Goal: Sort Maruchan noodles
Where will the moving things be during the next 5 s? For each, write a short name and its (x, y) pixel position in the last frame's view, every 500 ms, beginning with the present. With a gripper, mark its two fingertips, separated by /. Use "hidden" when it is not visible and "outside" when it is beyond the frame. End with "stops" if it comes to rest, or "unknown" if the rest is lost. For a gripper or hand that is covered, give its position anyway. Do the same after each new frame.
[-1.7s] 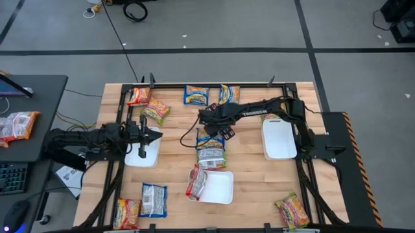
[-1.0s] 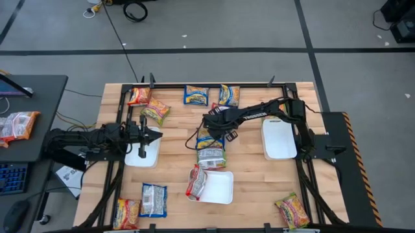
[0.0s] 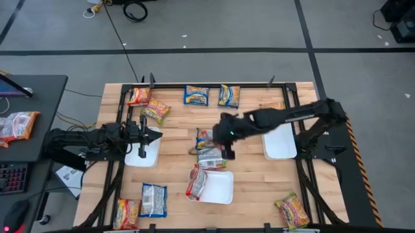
red noodle packet: (215, 140) (211, 166) (211, 174) (212, 183) (210, 187) (209, 185) (207, 180) stops
robot's right gripper: (213, 143)/(213, 143) (212, 170)/(212, 170) (212, 175)/(212, 174) (215, 183)/(215, 183) (211, 184)/(211, 184) (216, 190)/(216, 189) (207, 175)/(207, 174) (208, 180)/(208, 179) (209, 183)/(209, 182) (208, 184)/(208, 184) (205, 180)/(206, 179)

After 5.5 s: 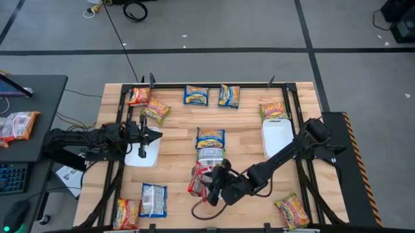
red noodle packet: (207, 182) (208, 184) (211, 193) (209, 194) (206, 196) (206, 195) (209, 192) stops
red noodle packet: (197, 179) (197, 179) (196, 188) (193, 189) (189, 191) (189, 190) (191, 188) stops
white tray: (212, 183) (212, 183) (211, 192) (208, 194) (205, 196) (205, 195) (207, 192) stops
white tray: (143, 147) (143, 147) (143, 147) (143, 147) (143, 147) (143, 147) (143, 147) (143, 147) (143, 147) (143, 147) (147, 154)
robot's left gripper: (163, 134)/(163, 136) (163, 134)/(163, 136) (164, 135)/(164, 136) (164, 135)/(164, 136) (164, 135)/(164, 136) (164, 135)/(164, 136) (164, 135)/(164, 136) (163, 131)/(163, 133) (167, 142)/(167, 143) (169, 171)/(169, 171) (176, 187)/(177, 188)
robot's right gripper: (201, 183)/(204, 175) (207, 172)/(208, 163) (211, 183)/(211, 176) (217, 183)/(215, 176) (223, 195)/(223, 189) (206, 194)/(206, 188) (218, 185)/(218, 179) (226, 189)/(225, 183) (219, 188)/(218, 182) (216, 190)/(215, 183) (216, 195)/(214, 188)

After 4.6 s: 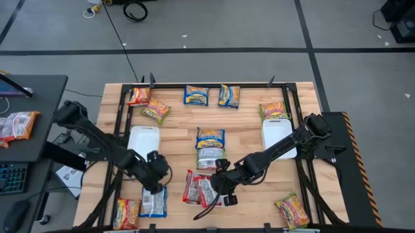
red noodle packet: (209, 192) (210, 192) (210, 192) (209, 190) (208, 188) (207, 185) stops
white tray: (143, 147) (148, 156) stops
robot's left gripper: (168, 175)/(168, 176) (177, 186)/(177, 187) (180, 184)/(180, 185) (185, 191)/(185, 192) (194, 190)/(194, 190) (190, 188)/(190, 188) (160, 184)/(160, 185) (130, 202)/(133, 207) (116, 210)/(120, 220) (124, 210)/(128, 219) (125, 211)/(129, 220)
robot's right gripper: (215, 191)/(214, 184) (215, 195)/(214, 188) (215, 195)/(214, 188) (217, 197)/(216, 190) (207, 194)/(207, 188) (209, 192)/(209, 185) (212, 168)/(212, 161) (219, 158)/(220, 151) (224, 175)/(224, 168) (210, 171)/(211, 164) (210, 190)/(209, 183)

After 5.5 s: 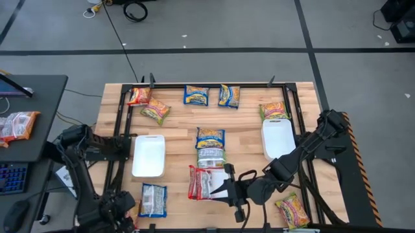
red noodle packet: (206, 184) (206, 184) (206, 184) (206, 184) (206, 184) (206, 184) (209, 184) (219, 182) (229, 180) stops
red noodle packet: (195, 183) (195, 183) (195, 183) (195, 183) (195, 183) (195, 183) (199, 182) (209, 181) (219, 179) stops
red and orange noodle packet: (127, 214) (127, 214) hidden (137, 207) (153, 197) (155, 195) (159, 193) (169, 190) (179, 186) (180, 167) (181, 148)
white tray: (212, 184) (212, 184) (212, 184) (212, 184) (212, 184) (212, 184) (216, 183) (226, 181) (237, 178) stops
blue and white noodle packet: (154, 200) (154, 200) (154, 200) (163, 196) (178, 190) (180, 189) (184, 189) (194, 188) (204, 187) stops
robot's left gripper: (122, 207)/(130, 220) (126, 207)/(134, 220) (122, 208)/(128, 221) (127, 211)/(131, 221) (146, 192)/(147, 203) (145, 191)/(137, 198) (155, 191)/(147, 192) (169, 196)/(166, 197) (171, 183)/(171, 183) (166, 186)/(166, 186) (168, 160)/(168, 160)
robot's right gripper: (212, 200)/(211, 195) (208, 196)/(207, 191) (209, 198)/(208, 192) (210, 198)/(209, 193) (208, 193)/(207, 188) (202, 177)/(201, 172) (201, 164)/(200, 160) (201, 168)/(200, 163) (209, 184)/(208, 179) (219, 193)/(217, 186) (224, 190)/(226, 180)

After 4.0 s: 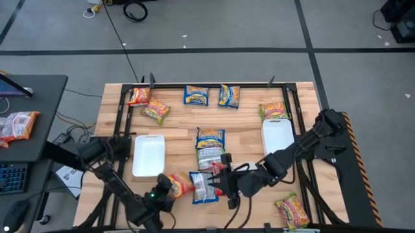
red and orange noodle packet: (179, 186) (180, 167) (181, 148) (180, 124) (191, 126) (202, 132) (202, 139) (203, 146) (209, 157) (229, 173) (234, 174)
robot's left gripper: (171, 183)/(171, 183) (166, 186)/(166, 186) (168, 160)/(168, 160) (175, 131)/(175, 131) (192, 131)/(192, 131) (202, 139)/(202, 139) (205, 150)/(205, 150) (204, 154)/(204, 154) (197, 160)/(200, 167) (189, 176)/(193, 186) (203, 179)/(206, 188)
robot's right gripper: (209, 184)/(208, 179) (219, 193)/(217, 186) (224, 190)/(226, 180) (216, 182)/(217, 169) (218, 169)/(223, 159) (214, 167)/(220, 155) (208, 153)/(214, 144) (205, 147)/(205, 146) (210, 153)/(210, 152) (237, 176)/(237, 176) (240, 173)/(241, 172)

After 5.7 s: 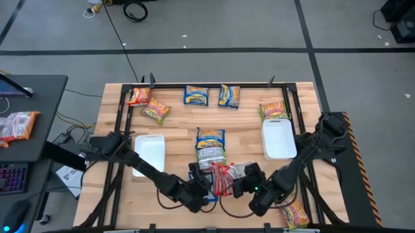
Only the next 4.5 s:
red noodle packet: (224, 180) (222, 179) (222, 179) (223, 179) (224, 183) (224, 186) (227, 192) (222, 196) (221, 194) (221, 191)
red noodle packet: (217, 179) (215, 179) (215, 179) (216, 179) (217, 181) (217, 183) (219, 188) (215, 195) (214, 194) (213, 190)
red and orange noodle packet: (233, 177) (230, 177) (231, 180) (233, 181) (236, 186) (237, 190) (238, 198) (234, 197) (232, 193) (232, 190)
white tray: (236, 178) (235, 177) (235, 177) (235, 178) (235, 184) (235, 189) (236, 196) (233, 196) (232, 192) (231, 189)
robot's left gripper: (211, 173)/(213, 182) (211, 174)/(213, 183) (211, 174)/(213, 183) (212, 171)/(214, 180) (212, 172)/(214, 180) (211, 173)/(214, 182) (212, 181)/(214, 190) (213, 185)/(215, 195) (207, 181)/(210, 191) (198, 178)/(202, 191)
robot's right gripper: (234, 180)/(234, 180) (229, 178)/(231, 177) (240, 177)/(240, 170) (236, 163)/(235, 156) (241, 187)/(239, 180) (242, 182)/(240, 175) (247, 204)/(245, 198) (234, 192)/(233, 185) (236, 188)/(234, 181) (249, 190)/(248, 183)

